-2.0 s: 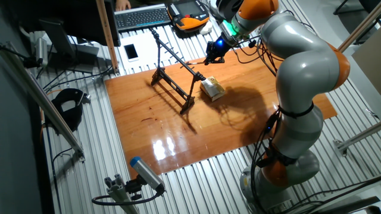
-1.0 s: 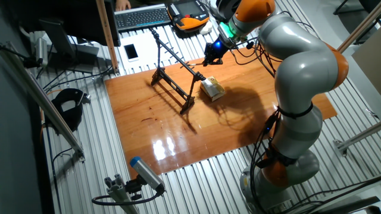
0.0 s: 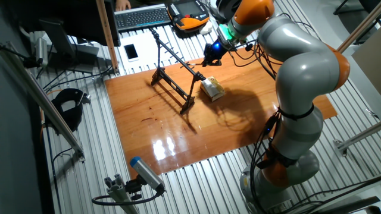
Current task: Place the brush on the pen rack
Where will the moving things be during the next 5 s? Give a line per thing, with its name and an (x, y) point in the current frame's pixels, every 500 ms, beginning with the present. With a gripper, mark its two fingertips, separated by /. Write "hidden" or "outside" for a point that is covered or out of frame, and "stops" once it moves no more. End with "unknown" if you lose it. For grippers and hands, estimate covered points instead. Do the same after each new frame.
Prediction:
thin brown calligraphy brush: (198, 64) (197, 65) (196, 66) (196, 66) (196, 66) (196, 67) (193, 70) (186, 77) (183, 80) stops
gripper: (203, 65)/(203, 66) (201, 67)/(201, 68) (200, 67)/(201, 68) (200, 67)/(201, 68) (200, 67)/(200, 68) (199, 67)/(200, 69) (198, 69)/(199, 70) (197, 68)/(199, 72) (197, 68)/(199, 73) (197, 68)/(200, 72) (202, 70)/(202, 70)

